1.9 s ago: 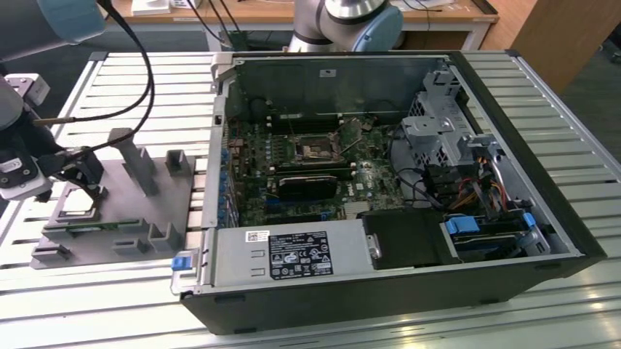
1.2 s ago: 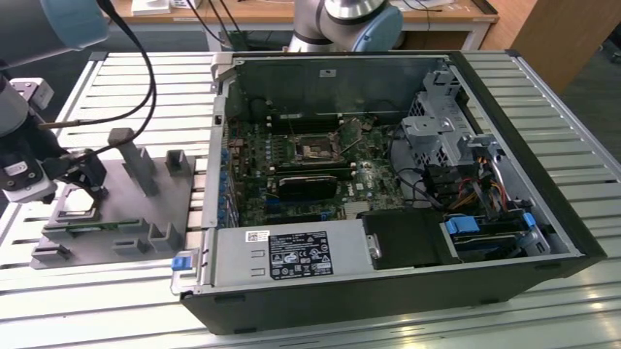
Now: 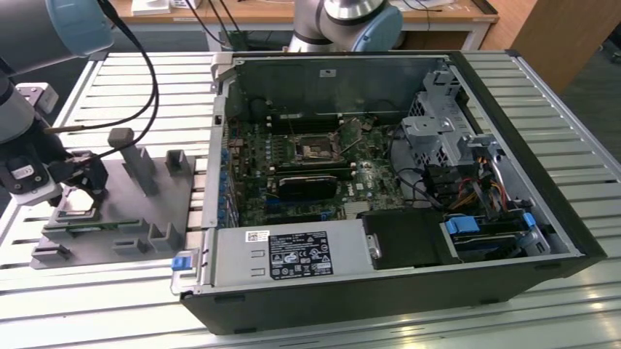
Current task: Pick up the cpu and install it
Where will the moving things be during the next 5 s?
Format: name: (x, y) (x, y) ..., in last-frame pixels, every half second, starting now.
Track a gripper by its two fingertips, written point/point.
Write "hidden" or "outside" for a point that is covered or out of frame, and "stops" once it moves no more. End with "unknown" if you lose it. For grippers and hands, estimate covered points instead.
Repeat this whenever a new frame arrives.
silver square CPU: (78, 203) (78, 203) (78, 203) (78, 203) (78, 202) (78, 202) (76, 199) (72, 193) (70, 192) (69, 190) (67, 188)
gripper: (109, 221)/(68, 225) (108, 222)/(71, 225) (106, 222)/(74, 225) (106, 223)/(74, 226) (104, 223)/(77, 226) (104, 223)/(77, 226) (102, 221)/(75, 224) (99, 217)/(71, 220) (97, 215)/(69, 218) stops

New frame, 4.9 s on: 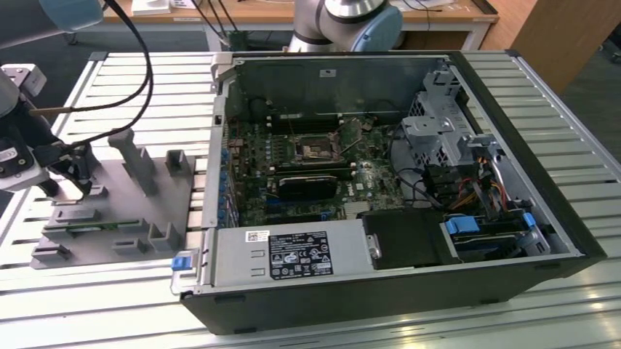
silver square CPU: (67, 188) (66, 187) (65, 186) (63, 185) (62, 183) (60, 181) (57, 179) (54, 176) (51, 173) (48, 169) (45, 166)
gripper: (95, 214)/(67, 216) (94, 212)/(66, 215) (93, 211)/(65, 214) (92, 210)/(63, 212) (90, 208)/(61, 210) (88, 206)/(59, 209) (87, 205)/(57, 207) (85, 203)/(55, 205) (82, 200)/(52, 202) (79, 196)/(48, 199) (75, 192)/(44, 195)

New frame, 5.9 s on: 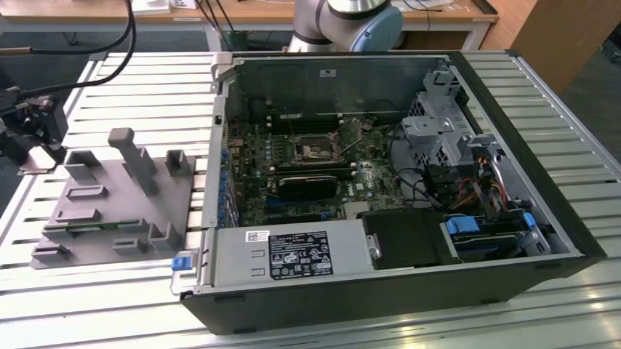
silver square CPU: (39, 160) (35, 155) (30, 150) (26, 146) (22, 142) (18, 138) (14, 133) (11, 129) (7, 124) (4, 118) (0, 111)
gripper: (70, 186)/(37, 189) (66, 183)/(34, 185) (64, 179)/(30, 182) (60, 176)/(27, 179) (57, 172)/(23, 175) (54, 168)/(19, 171) (50, 164)/(15, 167) (47, 160)/(11, 163) (43, 157)/(7, 160) (38, 151)/(1, 154) (32, 145)/outside

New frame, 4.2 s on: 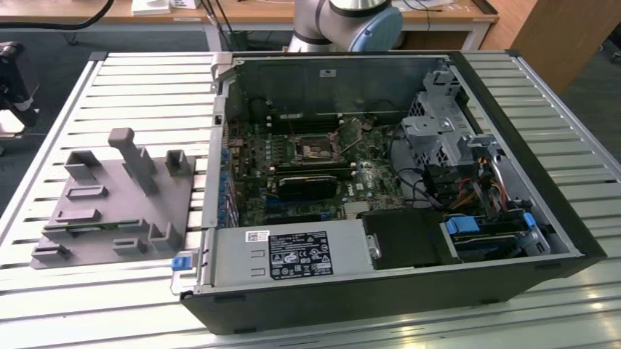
silver square CPU: (6, 122) (2, 115) (0, 111) hidden hidden hidden hidden hidden hidden (4, 80) (10, 80)
gripper: (42, 155)/(5, 158) (36, 149)/outside (29, 141)/outside (18, 130)/outside (10, 121)/outside (12, 121)/outside (18, 120)/outside (25, 120)/outside (30, 120)/outside (38, 119)/outside (46, 118)/(5, 121)

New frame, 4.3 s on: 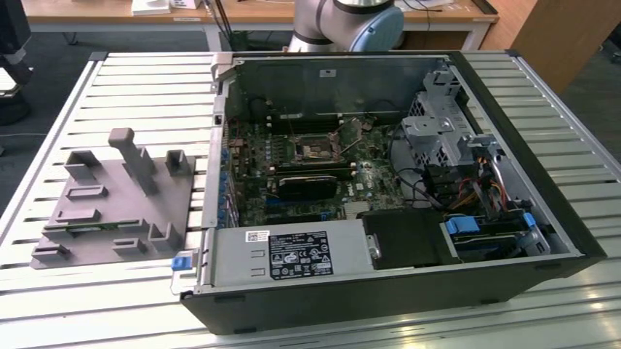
silver square CPU: (1, 80) (7, 80) (14, 80) (20, 80) (26, 80) (33, 80) (39, 80) (45, 80) (51, 80) (57, 80) (62, 79)
gripper: (35, 119)/outside (42, 119)/(2, 121) (50, 118)/(9, 120) (56, 118)/(15, 120) (62, 117)/(22, 119) (68, 116)/(28, 119) (73, 116)/(33, 118) (79, 115)/(39, 118) (84, 115)/(44, 117) (89, 114)/(50, 117) (94, 114)/(55, 116)

